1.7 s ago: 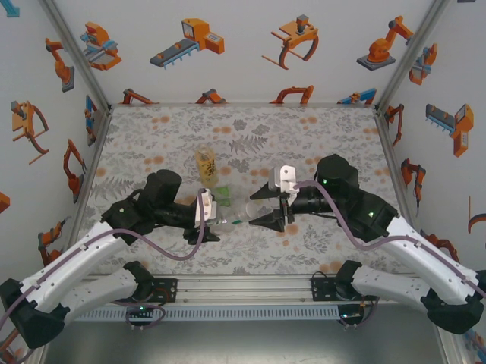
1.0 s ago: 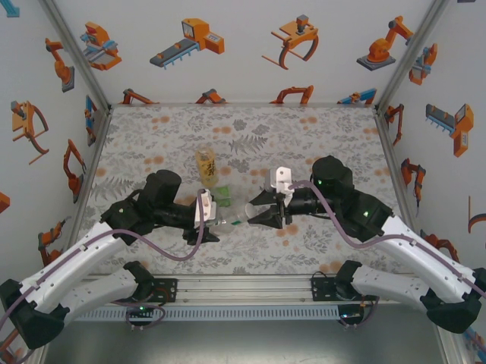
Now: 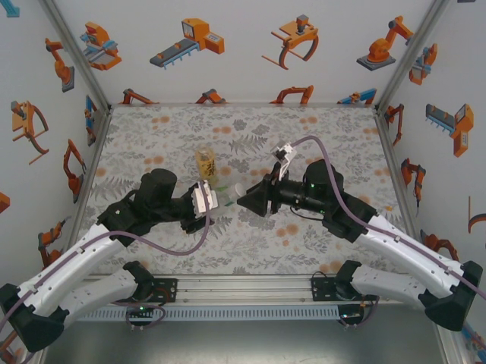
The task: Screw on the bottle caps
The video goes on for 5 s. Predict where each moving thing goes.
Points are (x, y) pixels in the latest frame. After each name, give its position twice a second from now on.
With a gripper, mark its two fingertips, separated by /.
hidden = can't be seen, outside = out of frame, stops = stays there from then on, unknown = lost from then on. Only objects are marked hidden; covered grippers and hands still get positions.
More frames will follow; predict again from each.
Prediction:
clear plastic bottle: (218, 204) (208, 200) (204, 198) (203, 197) (203, 196) (237, 177) (282, 162) (294, 158) (296, 155) stops
white bottle cap: (239, 190) hidden hidden hidden hidden hidden hidden hidden hidden hidden (301, 134)
robot's left gripper: (217, 200)/(220, 217) (210, 187)/(216, 204) (205, 185)/(213, 201) (203, 183)/(211, 198) (202, 182)/(212, 200) (202, 178)/(213, 200) (200, 177)/(212, 199) (200, 177)/(212, 199) (200, 177)/(212, 199) (201, 177)/(213, 199) (207, 180)/(218, 203)
robot's right gripper: (240, 186)/(247, 178) (221, 175)/(231, 170) (206, 172)/(217, 169) (202, 170)/(213, 168) (204, 170)/(214, 168) (242, 152)/(256, 150) (283, 141)/(298, 140) (288, 137)/(303, 135) (289, 138)/(306, 136) (292, 125)/(311, 123) (299, 119)/(320, 116)

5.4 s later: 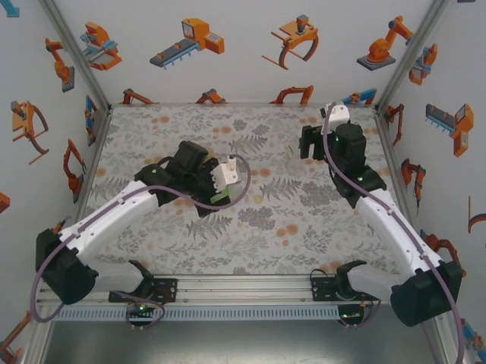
bottle with green label: (225, 196) (225, 196) (226, 197) (226, 197) (227, 206) (227, 206) (227, 206) (227, 206) hidden hidden hidden
robot's left gripper: (222, 181)/(229, 203) (226, 181)/(230, 201) (226, 186)/(230, 205) (231, 197)/(235, 215) (230, 195)/(241, 213) (234, 190)/(248, 205) (232, 197)/(245, 212) (232, 201)/(243, 214) (233, 199)/(244, 211) (233, 200)/(241, 210) (234, 183)/(242, 194)
robot's right gripper: (303, 127)/(325, 124) (305, 130)/(327, 126) (307, 131)/(329, 127) (307, 135)/(329, 131) (308, 136)/(329, 133) (308, 137)/(329, 133) (308, 137)/(329, 134) (308, 137)/(329, 134) (308, 136)/(330, 134) (310, 136)/(331, 134) (311, 142)/(330, 140)

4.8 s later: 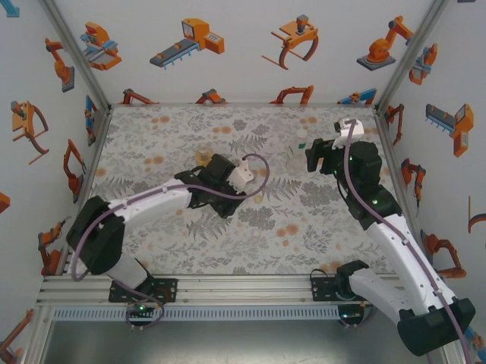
robot's left gripper: (234, 194)/(242, 204) (221, 165)/(229, 177) (199, 157)/(206, 170) (196, 165)/(203, 180) stops
robot's right gripper: (311, 139)/(331, 136) (294, 155)/(311, 151) (251, 199)/(266, 194) (246, 220)/(261, 217) (245, 223)/(259, 220) stops

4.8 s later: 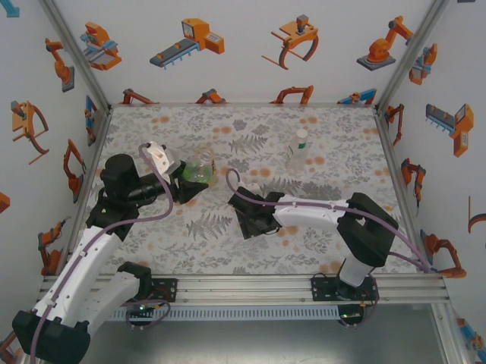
robot's right gripper: (244, 223)/(258, 219) (244, 223)/(257, 219) (243, 222)/(256, 218) (242, 222)/(254, 218) (242, 223)/(255, 220) (245, 223)/(252, 221) (250, 215)/(254, 216) (255, 212)/(263, 213) (248, 210)/(260, 211) (245, 215)/(256, 213) (247, 217)/(257, 214)

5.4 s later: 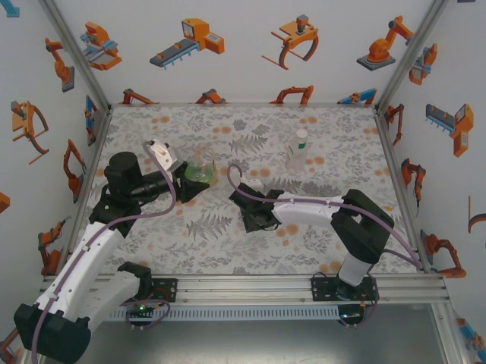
bottle with green label: (200, 168) (200, 168) (200, 168) (200, 168) (201, 171) (207, 179) (216, 199) (223, 216) (220, 220) stops
pale yellow bottle cap: hidden hidden hidden hidden hidden hidden hidden (255, 209) (249, 214) (246, 215) (244, 215)
robot's left gripper: (201, 163)/(207, 177) (201, 163)/(207, 177) (201, 163)/(208, 177) (201, 163)/(208, 177) (202, 165)/(208, 178) (210, 173)/(215, 187) (218, 189)/(221, 205) (228, 208)/(228, 225) stops
robot's right gripper: (247, 217)/(257, 214) (246, 217)/(256, 214) (246, 217)/(256, 214) (246, 216)/(256, 214) (248, 214)/(257, 212) (254, 195)/(263, 191) (254, 194)/(260, 185) (249, 211)/(251, 198) (242, 216)/(243, 203) (238, 216)/(239, 203) (237, 216)/(238, 203)

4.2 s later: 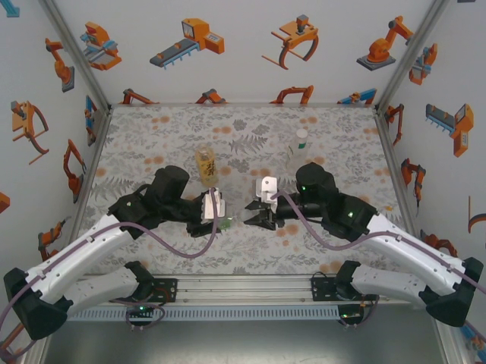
bottle with green label: (219, 222) (219, 222) (218, 222) (218, 222) (217, 219) (217, 215) (216, 212) (219, 215) (221, 219) stops
robot's left gripper: (228, 211)/(227, 228) (226, 209)/(226, 226) (227, 210)/(226, 227) (226, 212)/(226, 229) (221, 205)/(223, 222) (218, 203)/(221, 219) (224, 202)/(226, 218) (228, 207)/(228, 224) (229, 212)/(228, 229) stops
robot's right gripper: (240, 218)/(240, 205) (237, 216)/(238, 203) (237, 217)/(238, 204) (235, 216)/(237, 204) (232, 195)/(238, 191) (233, 188)/(239, 191) (238, 181)/(251, 181) (243, 202)/(249, 183) (237, 220)/(237, 199) (236, 221)/(236, 205) (235, 217)/(235, 204)

